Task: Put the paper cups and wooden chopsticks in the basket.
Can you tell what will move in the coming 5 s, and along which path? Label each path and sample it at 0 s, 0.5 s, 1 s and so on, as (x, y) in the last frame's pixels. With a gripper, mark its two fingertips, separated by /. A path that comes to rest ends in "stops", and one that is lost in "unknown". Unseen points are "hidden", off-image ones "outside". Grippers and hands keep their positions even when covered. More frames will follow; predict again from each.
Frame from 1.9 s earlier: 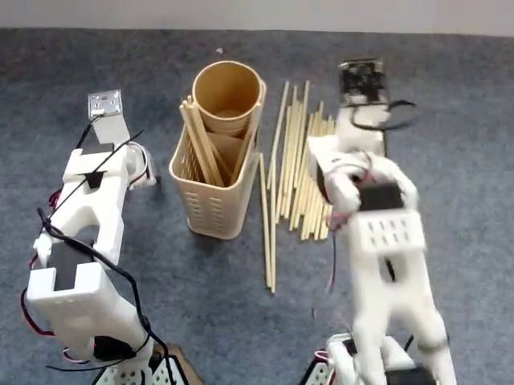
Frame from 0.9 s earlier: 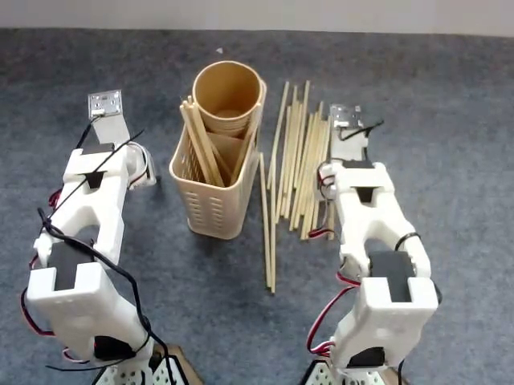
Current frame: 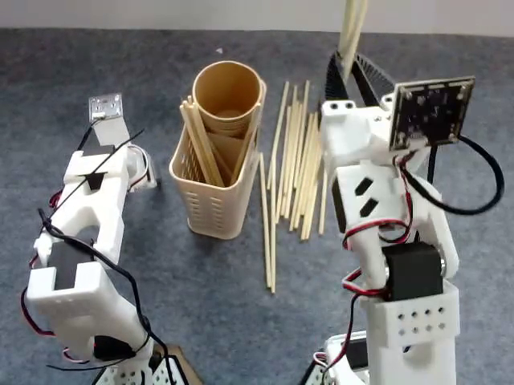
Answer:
beige plastic basket: (218, 167) (218, 167) (221, 167) (253, 165) (288, 180) (323, 202) (323, 202) (315, 200) (301, 197) (279, 181) (239, 156)
stack of brown paper cups: (227, 108) (227, 108) (230, 109) (292, 122) (335, 151) (373, 186) (373, 186) (368, 187) (360, 190) (341, 165) (278, 112)
wooden chopstick: (347, 52) (214, 273) (201, 298) (201, 298) (201, 298) (201, 298) (201, 298) (199, 298) stops
wooden chopstick: (345, 52) (235, 44) (219, 92) (206, 98) (212, 97) (286, 91) (399, 113) (440, 140) (455, 158) (463, 168) (463, 168)
wooden chopstick: (350, 52) (237, 44) (222, 92) (212, 100) (216, 98) (289, 92) (403, 115) (444, 144) (457, 162) (466, 173) (466, 173)
wooden chopstick: (206, 156) (206, 156) (208, 158) (264, 167) (327, 211) (377, 263) hidden hidden hidden (349, 246) (346, 220)
wooden chopstick: (210, 153) (210, 153) (212, 155) (268, 163) (327, 206) (374, 257) hidden hidden hidden (341, 232) (315, 210)
left gripper: (149, 186)/(158, 184) (149, 186)/(158, 184) (149, 186)/(158, 184) (149, 186)/(158, 184) (149, 186)/(158, 184) (158, 179)/(171, 178) (207, 162)/(226, 169) (231, 162)/(251, 171) (227, 172)/(246, 177) (211, 176)/(228, 177) (182, 177)/(198, 176)
right gripper: (337, 52)/(356, 54) (228, 48)/(243, 47) (221, 123)/(234, 120) (217, 129)/(229, 126) (218, 119)/(230, 116) (286, 116)/(300, 115) (389, 141)/(404, 143) (424, 168)/(439, 171) (436, 184)/(451, 188) (443, 193)/(458, 198) (444, 193)/(458, 198)

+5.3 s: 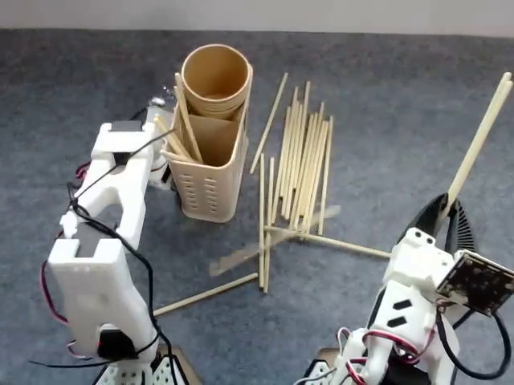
wooden chopstick: (463, 168) (434, 148) (318, 101) (202, 55) (243, 116) (289, 179) (306, 216) (296, 189) (284, 132) (272, 75) (250, 70)
wooden chopstick: (466, 173) (434, 154) (319, 105) (204, 56) (247, 117) (294, 179) (310, 216) (300, 189) (287, 132) (275, 75) (221, 83)
wooden chopstick: (336, 243) (336, 243) (336, 243) (336, 243) (336, 243) (336, 243) (335, 240) (334, 235) (334, 231) (334, 226) (334, 224)
wooden chopstick: (275, 241) (292, 299) stops
left gripper: (167, 183)/(183, 184) (128, 162)/(154, 154) (119, 173)/(147, 162) (110, 184)/(140, 171) stops
right gripper: (444, 193)/(459, 199) (419, 174)/(434, 178) (307, 114)/(321, 114) (195, 54)/(208, 50) (245, 130)/(257, 126) (292, 193)/(303, 190) (304, 223)/(316, 220) (292, 195)/(305, 192) (277, 141)/(292, 138) (263, 87)/(279, 84) (238, 81)/(252, 77)

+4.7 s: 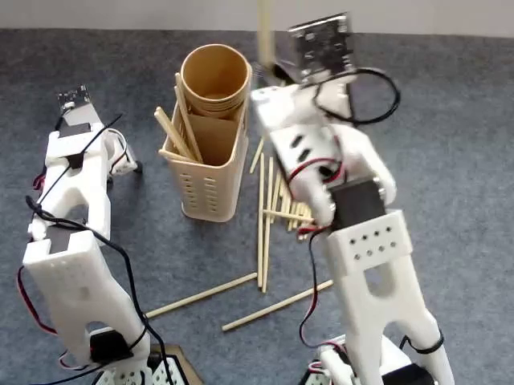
wooden chopstick: (267, 52) (238, 82) (225, 96) (225, 96) (225, 96) hidden hidden hidden (233, 116) hidden hidden
wooden chopstick: (270, 52) (189, 104) (173, 128) (183, 128) (183, 128) hidden (183, 128) stops
right gripper: (257, 66)/(274, 63) (226, 90)/(238, 87) (209, 110)/(219, 107) (204, 126)/(226, 111) (195, 123)/(231, 96) (180, 100)/(201, 87) (171, 74)/(183, 67) (198, 91)/(207, 84) (206, 111)/(214, 104) (191, 102)/(199, 95) (198, 75)/(208, 67)

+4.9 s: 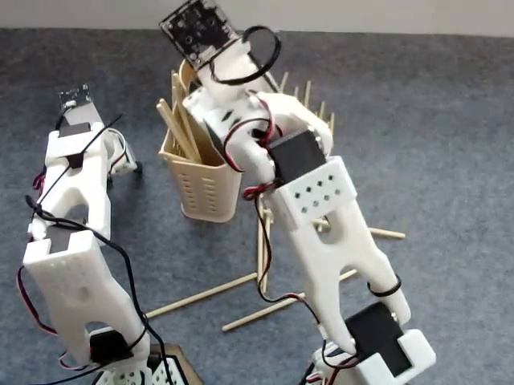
wooden chopstick: hidden (241, 47) hidden (204, 140) stops
wooden chopstick: (334, 224) (334, 224) (334, 224) (334, 224) (334, 224) (336, 223) (338, 226) (335, 234) (333, 242) stops
wooden chopstick: (326, 175) hidden (326, 175) hidden (326, 175) (326, 177) (308, 156) (265, 98) (223, 39) (221, 40) (245, 80)
wooden chopstick: (316, 180) (316, 180) hidden (316, 180) (316, 180) (318, 180) (304, 156) (262, 98) (219, 39) (217, 40) (241, 80)
wooden chopstick: (312, 180) (312, 180) hidden (312, 180) (312, 180) (315, 180) (302, 156) (261, 98) (220, 39) (219, 40) (243, 80)
wooden chopstick: (313, 159) hidden (313, 159) (313, 159) (313, 159) (315, 160) (309, 164) (283, 168) (258, 172) (248, 173) (248, 173)
right gripper: (195, 87)/(204, 79) (208, 59)/(220, 48) (216, 132)/(230, 123) (248, 132)/(276, 118) (308, 148)/(336, 147) (309, 162)/(330, 161) (298, 143)/(312, 141) (255, 88)/(271, 85) (212, 33)/(230, 29) (212, 48)/(231, 43) (241, 110)/(260, 103)

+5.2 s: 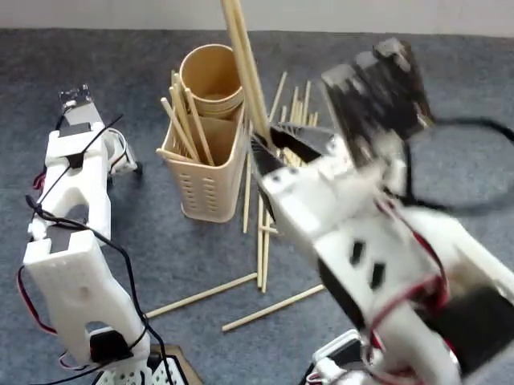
wooden chopstick: (332, 245) (332, 245) (332, 245) (332, 245) (332, 245) (332, 245) (331, 221) (328, 180) (236, 24) (190, 53) (183, 167)
wooden chopstick: (292, 299) (292, 299) (292, 299) (292, 299) (292, 299) (292, 299) (290, 305) (286, 314) stops
wooden chopstick: (255, 96) (240, 98) (224, 99) (217, 106) (224, 121) (231, 135) (233, 138) (233, 138) (233, 138) hidden hidden
wooden chopstick: (251, 96) (236, 95) (222, 93) (217, 99) (226, 115) (236, 131) (238, 135) (238, 135) (238, 135) hidden hidden
wooden chopstick: (253, 96) (238, 96) (223, 96) (226, 107) (256, 133) (286, 159) (298, 162) (307, 159) hidden hidden (300, 160)
left gripper: (110, 184)/(140, 171) (110, 184)/(140, 171) (110, 184)/(140, 171) (110, 184)/(140, 171) (110, 184)/(140, 171) (110, 184)/(140, 171) (110, 184)/(140, 171) (110, 184)/(140, 171) (110, 184)/(140, 171) (110, 184)/(140, 171) (95, 174)/(127, 162)
right gripper: (252, 135)/(271, 127) (235, 127)/(253, 120) (218, 119)/(234, 114) (221, 136)/(237, 129) (254, 188)/(273, 175) (287, 240)/(308, 222) (306, 219)/(320, 208) (318, 170)/(328, 166) (223, 14)/(241, 13) (178, 29)/(199, 27) (205, 90)/(237, 79)

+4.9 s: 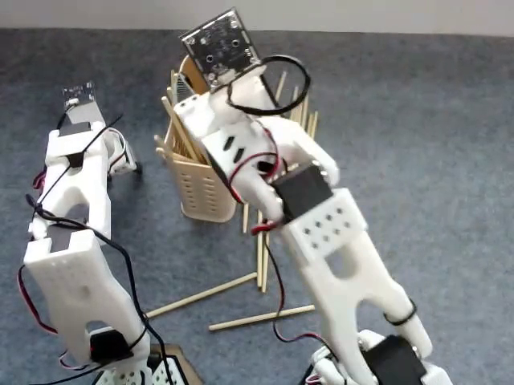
wooden chopstick: (196, 298) (196, 298) (196, 298) (196, 298) (196, 298) hidden hidden hidden (189, 159) stops
wooden chopstick: (286, 314) (286, 314) (286, 314) (286, 314) (286, 314) (285, 316) (284, 318) (284, 318) (284, 318) (289, 295) (294, 273)
left gripper: (110, 184)/(140, 171) (36, 132)/(76, 124) (94, 195)/(124, 201) (152, 258)/(172, 277) (185, 274)/(198, 297) (183, 222)/(191, 235) (187, 186)/(194, 196) (200, 175)/(213, 192) (213, 164)/(233, 188) (229, 201)/(242, 219) (246, 237)/(251, 249)
right gripper: (178, 75)/(210, 64) (313, 148)/(345, 138) (320, 193)/(355, 183) (327, 238)/(365, 228) (332, 260)/(373, 251) (333, 249)/(377, 240) (337, 242)/(381, 236) (345, 243)/(387, 240) (353, 243)/(394, 245) (378, 255)/(417, 261) (403, 267)/(440, 277)

